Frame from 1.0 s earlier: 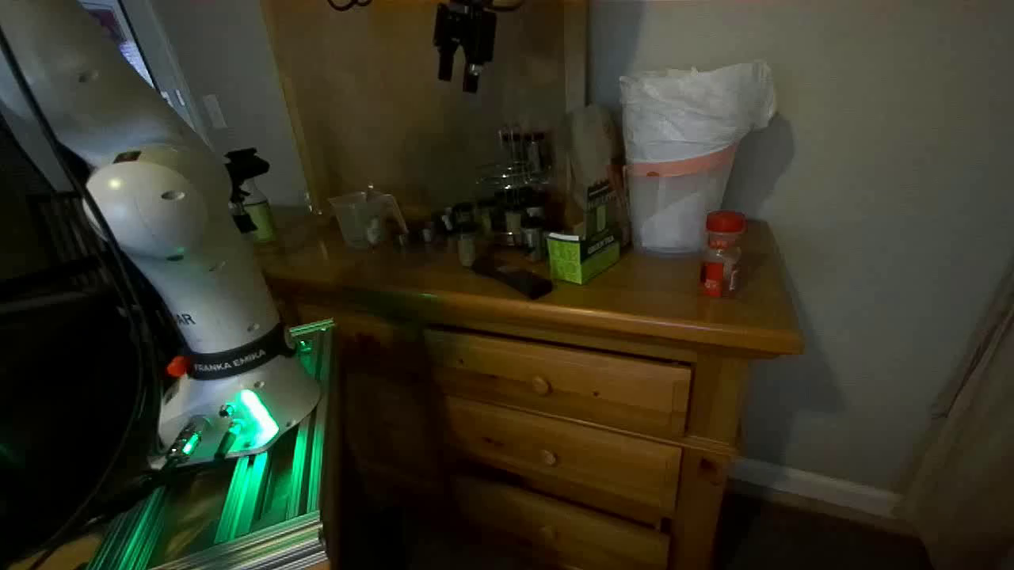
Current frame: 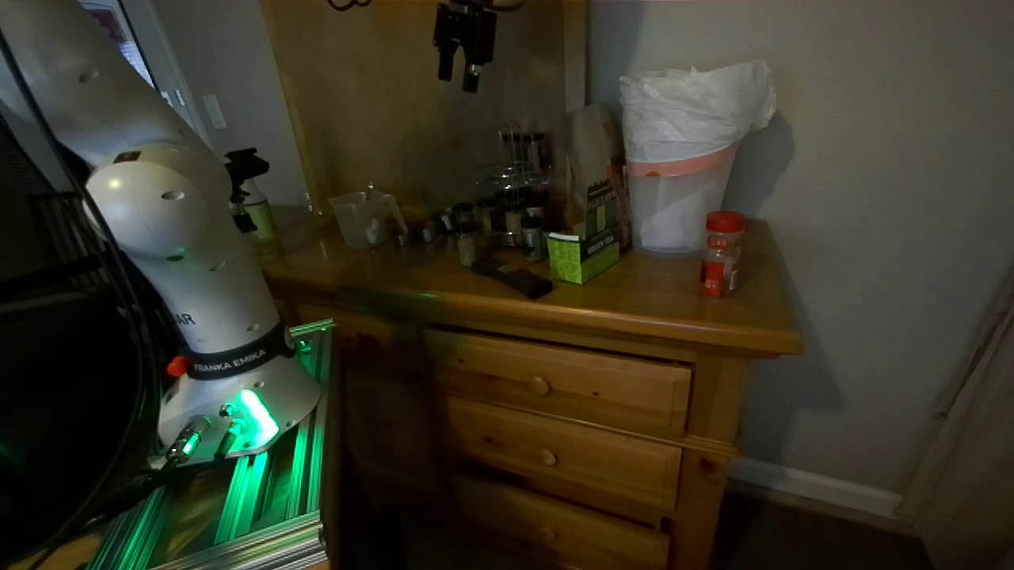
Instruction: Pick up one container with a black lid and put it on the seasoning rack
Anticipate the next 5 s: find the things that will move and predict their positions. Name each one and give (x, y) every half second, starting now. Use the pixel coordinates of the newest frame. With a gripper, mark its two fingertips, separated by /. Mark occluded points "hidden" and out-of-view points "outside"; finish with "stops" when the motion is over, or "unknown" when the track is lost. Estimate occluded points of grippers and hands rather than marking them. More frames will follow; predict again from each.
black-lidded spice jar: (466, 244) (466, 244) (466, 244) (466, 244) (466, 244) (466, 244) (466, 244) (466, 243) (465, 236) (463, 226) (452, 176)
gripper: (470, 91)/(447, 82) (464, 105)/(437, 96) (449, 149)/(419, 139) (464, 175)/(431, 163) (466, 204)/(432, 192) (471, 213)/(436, 204) (476, 224)/(441, 219) (482, 239)/(449, 236) (479, 242)/(460, 241) (474, 225)/(456, 224) (448, 160)/(428, 160)

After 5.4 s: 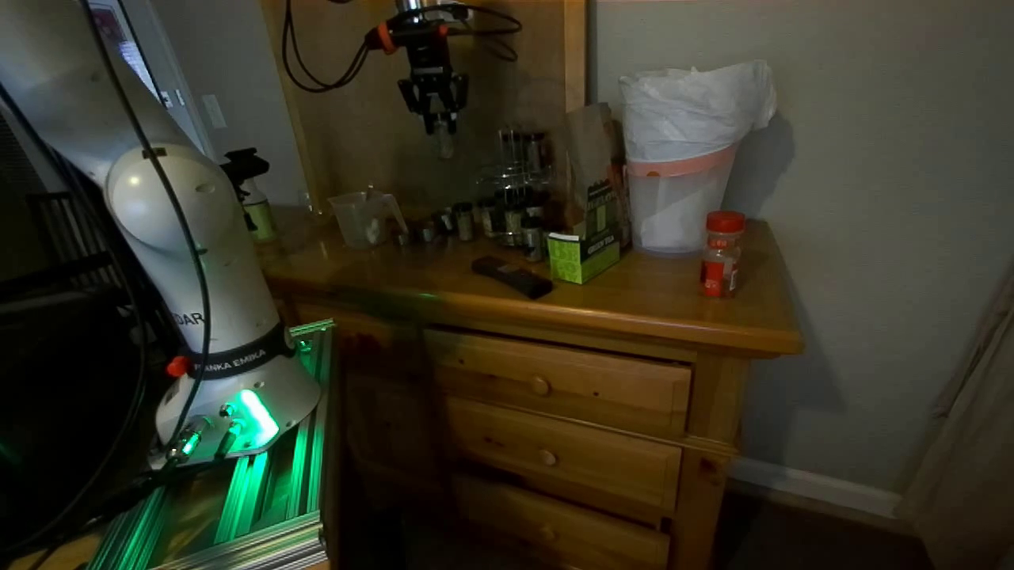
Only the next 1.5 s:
black-lidded spice jar: (444, 136) (461, 139) (478, 150) (483, 152)
gripper: (453, 133)/(433, 134) (471, 134)/(452, 136) (490, 146)/(472, 150) (494, 147)/(473, 154)

